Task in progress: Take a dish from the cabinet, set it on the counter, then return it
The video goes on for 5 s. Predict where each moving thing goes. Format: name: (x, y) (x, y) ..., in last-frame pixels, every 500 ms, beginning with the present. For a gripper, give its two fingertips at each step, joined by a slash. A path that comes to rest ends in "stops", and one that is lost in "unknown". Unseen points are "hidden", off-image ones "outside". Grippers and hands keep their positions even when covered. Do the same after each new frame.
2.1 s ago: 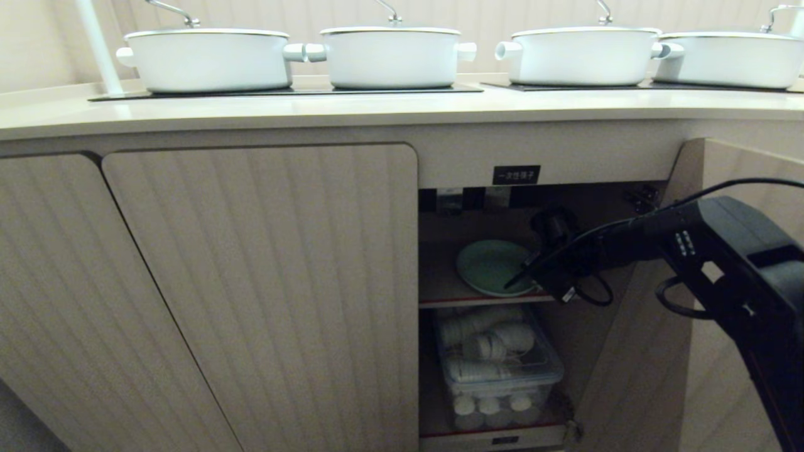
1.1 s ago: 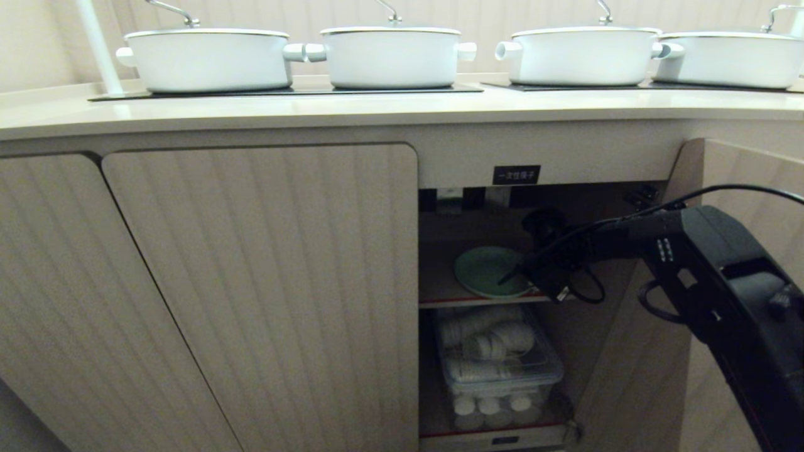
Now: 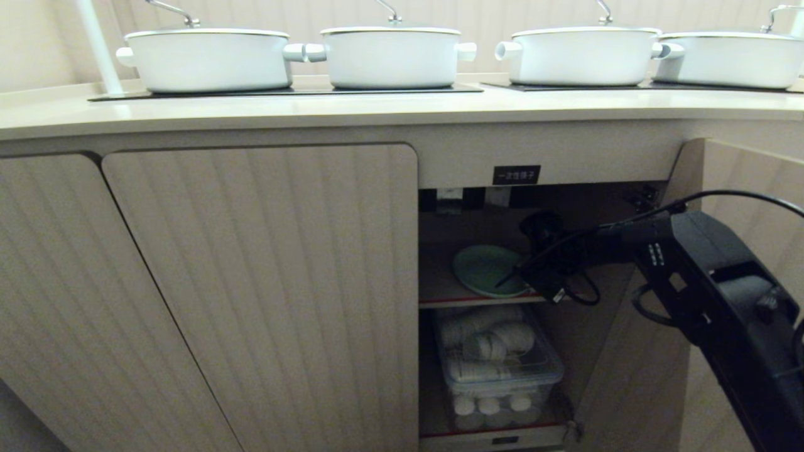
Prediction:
robot's right gripper: (530, 285)/(532, 287) (530, 283)/(532, 285) (528, 277)/(530, 279) (526, 276)/(528, 278) (525, 278)/(527, 280) (525, 279)/(528, 282) (515, 271)/(536, 289) (515, 267)/(544, 289) (512, 253)/(545, 275) (510, 237)/(547, 253) (509, 232)/(549, 241)

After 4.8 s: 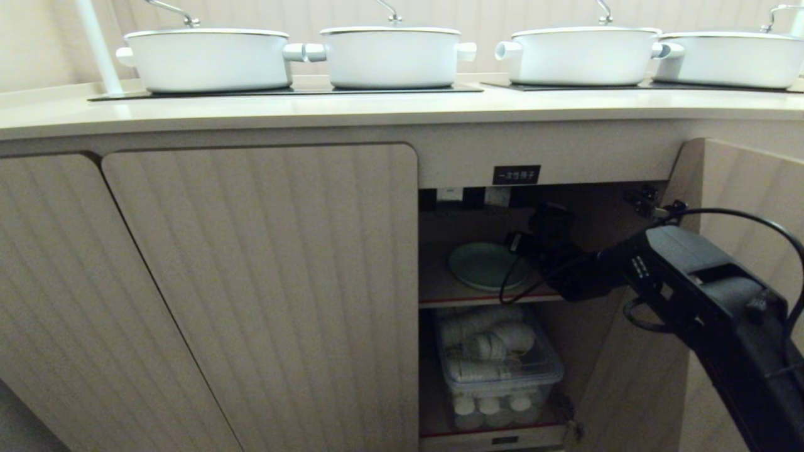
robot's right gripper: (509, 233)/(548, 244) (509, 230)/(550, 239) (511, 229)/(544, 236) (527, 235)/(528, 235) (532, 244)/(534, 245) (540, 251)/(542, 252) (556, 261)/(557, 262) (581, 275)/(582, 275) (604, 298)/(606, 298) (628, 340)/(630, 340) (646, 380)/(649, 380)

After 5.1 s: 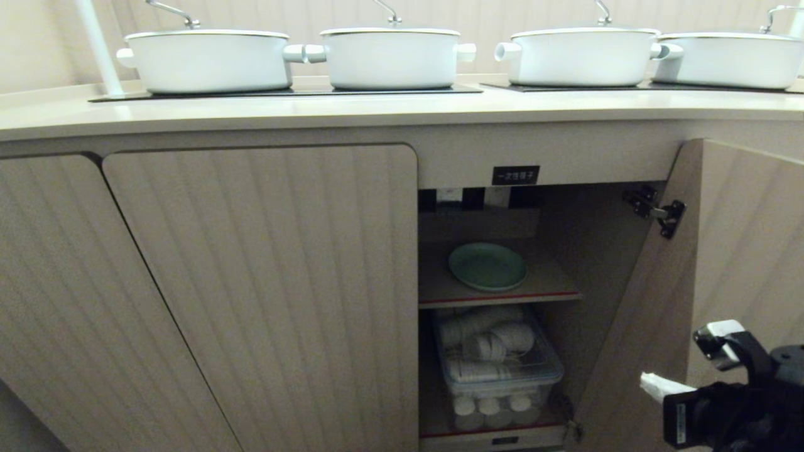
robot's right gripper: (649, 385)/(651, 385) (668, 418)/(670, 418) (694, 451)/(697, 451) outside outside outside outside outside outside stops

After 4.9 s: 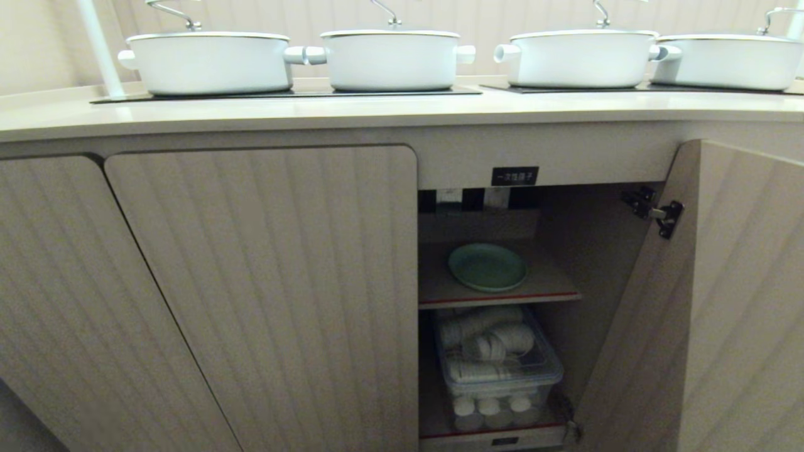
green plate: (487, 266) (486, 265) (480, 247) (476, 234) (474, 230) (472, 226) (472, 225) (475, 225) (450, 224) (423, 224) (420, 223)
ribbed wooden cabinet door: (735, 329) (733, 328) (713, 313) (697, 301) (688, 295) (679, 289) (676, 287) (679, 287) (637, 288) (592, 288) (585, 288)

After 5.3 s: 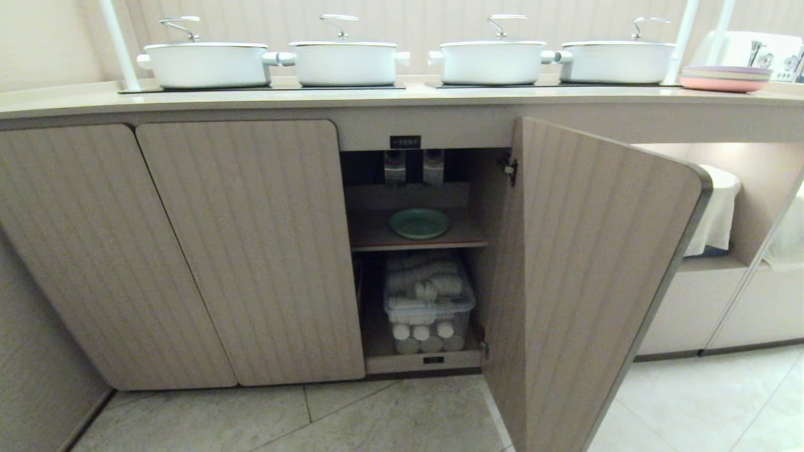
robot's right gripper: outside outside outside outside outside outside outside outside outside (788, 256)/(791, 257) (752, 263)/(754, 264)

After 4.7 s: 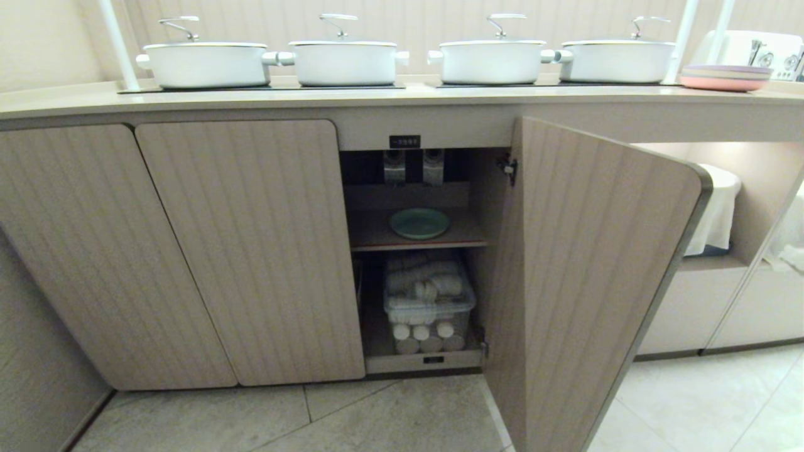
ribbed wooden cabinet door: (582, 288) (582, 288) (582, 288) (582, 288) (580, 288) (578, 288) (564, 287) (546, 287) (528, 286) (516, 286) (510, 285)
robot's right gripper: (777, 258)/(780, 259) (744, 263)/(745, 264) (715, 252)/(716, 253) (692, 235)/(693, 237) (678, 223)/(679, 224) (665, 224)/(666, 225) (642, 225)/(643, 226) (614, 217)/(614, 218) (574, 208)/(574, 209) (549, 203)/(550, 204) (538, 205)/(539, 205)

